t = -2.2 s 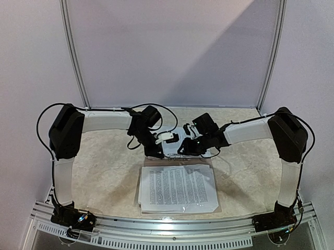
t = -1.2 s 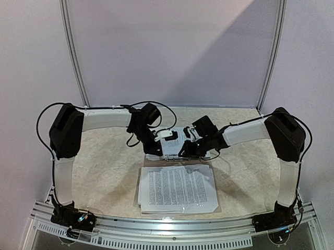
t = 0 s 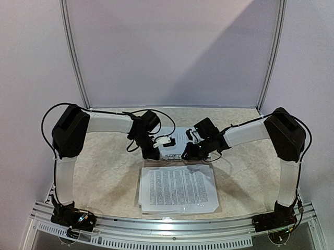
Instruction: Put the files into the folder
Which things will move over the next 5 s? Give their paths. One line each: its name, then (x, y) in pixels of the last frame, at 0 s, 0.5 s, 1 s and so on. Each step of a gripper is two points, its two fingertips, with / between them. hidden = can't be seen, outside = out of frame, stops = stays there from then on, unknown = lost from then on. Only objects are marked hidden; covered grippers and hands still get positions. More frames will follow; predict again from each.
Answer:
robot's left gripper: (159, 158)/(159, 160) (161, 158)/(162, 159) (164, 157)/(164, 158) (154, 146)/(155, 149) (140, 147)/(144, 152) (140, 148)/(144, 153) (147, 145)/(151, 151) (147, 149)/(151, 155) (149, 147)/(153, 153) stops
robot's right gripper: (182, 157)/(185, 157) (182, 157)/(185, 157) (182, 157)/(185, 157) (180, 150)/(188, 149) (155, 166)/(163, 154) (157, 164)/(164, 153) (160, 161)/(166, 151) (163, 159)/(168, 151) (166, 154)/(172, 146) (173, 149)/(179, 143) (184, 151)/(191, 146)

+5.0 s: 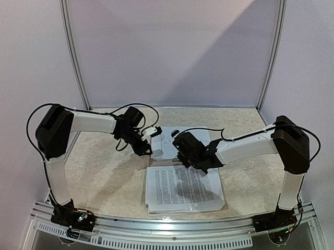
open brown folder with metal clip: (184, 171) (184, 171) (184, 171) (184, 171) (184, 170) (184, 167) (184, 166) (182, 164) (181, 163) stops
stack of lightly printed white sheets: (182, 142) (182, 142) (182, 142) (182, 142) (180, 141) (178, 140) (176, 139) (176, 138) (176, 137) (174, 136) (173, 137)
robot's left gripper: (148, 147)/(152, 154) (157, 139)/(160, 146) (171, 150)/(170, 158) (175, 154)/(173, 163) (175, 157)/(174, 164) (176, 157)/(175, 163) (180, 155)/(178, 161) (179, 155)/(178, 158) stops
robot's right gripper: (184, 151)/(191, 146) (192, 134)/(200, 133) (187, 149)/(192, 150) (189, 152)/(189, 152) (193, 154)/(193, 154) (194, 155)/(194, 155) (192, 153)/(193, 153) stops

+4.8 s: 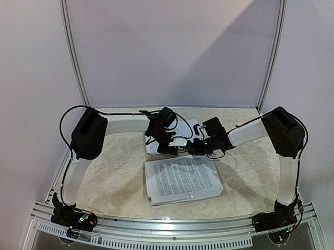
open brown folder with metal clip: (180, 162) (181, 163) (181, 163) (181, 163) (181, 164) (180, 163) (180, 163) (180, 162) (179, 163) (179, 168) (178, 172)
stack of lightly printed white sheets: (173, 136) (172, 138) (170, 139) (170, 139) (169, 139) (168, 139) (166, 139) (165, 139) (165, 139) (165, 143) (165, 146)
robot's left gripper: (177, 152)/(176, 157) (179, 154)/(178, 158) (179, 154)/(178, 158) (179, 154)/(178, 158) (179, 155)/(178, 158) (178, 153)/(177, 160) (177, 150)/(176, 158) (160, 115)/(164, 122) (159, 123)/(165, 129) (160, 130)/(165, 135) (160, 133)/(164, 138)
robot's right gripper: (191, 153)/(191, 153) (190, 151)/(191, 151) (187, 151)/(189, 152) (185, 146)/(187, 148) (185, 147)/(185, 147) (186, 147)/(186, 147) (186, 147)/(186, 147) (186, 148)/(186, 148) (185, 148)/(185, 148) (184, 154)/(184, 154) (184, 155)/(184, 155)

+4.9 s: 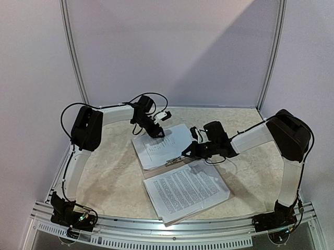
robot's left gripper: (160, 133)/(164, 138) (160, 133)/(163, 138) (160, 133)/(164, 139) (160, 134)/(164, 140) (160, 134)/(164, 140) (159, 135)/(164, 141) (159, 134)/(163, 141) (155, 132)/(161, 140) (155, 134)/(159, 143) (181, 158)/(181, 161) (180, 162)/(180, 162)
robot's right gripper: (184, 155)/(184, 155) (185, 156)/(185, 156) (186, 159)/(186, 159) (185, 160)/(185, 160) (185, 160)/(185, 160) (185, 161)/(185, 161) (185, 161)/(185, 161) (185, 161)/(185, 161) (185, 161)/(186, 161) (185, 161)/(185, 161) (184, 164)/(184, 164)

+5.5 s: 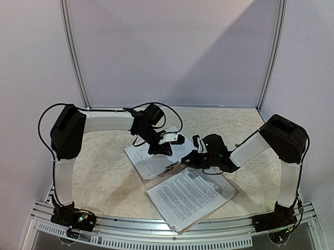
robot's left gripper: (172, 154)/(171, 156) (179, 169)/(178, 170) (177, 161)/(176, 165) (177, 162)/(177, 166) (177, 163)/(178, 167) (177, 165)/(178, 170) (177, 167)/(178, 172) (176, 166)/(177, 170) (169, 167)/(171, 172) (165, 164)/(166, 168) (161, 158)/(164, 161)

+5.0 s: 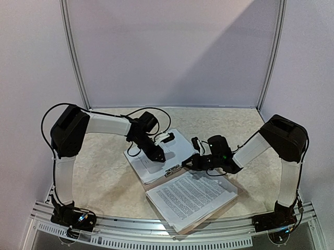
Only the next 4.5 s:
robot's right gripper: (184, 168)/(184, 168) (185, 169)/(185, 169) (185, 169)/(186, 169) (185, 170)/(185, 170) (185, 170)/(186, 170) (186, 176)/(187, 176) (185, 176)/(186, 176) (185, 173)/(189, 173) (179, 161)/(182, 161) (180, 160)/(182, 160)

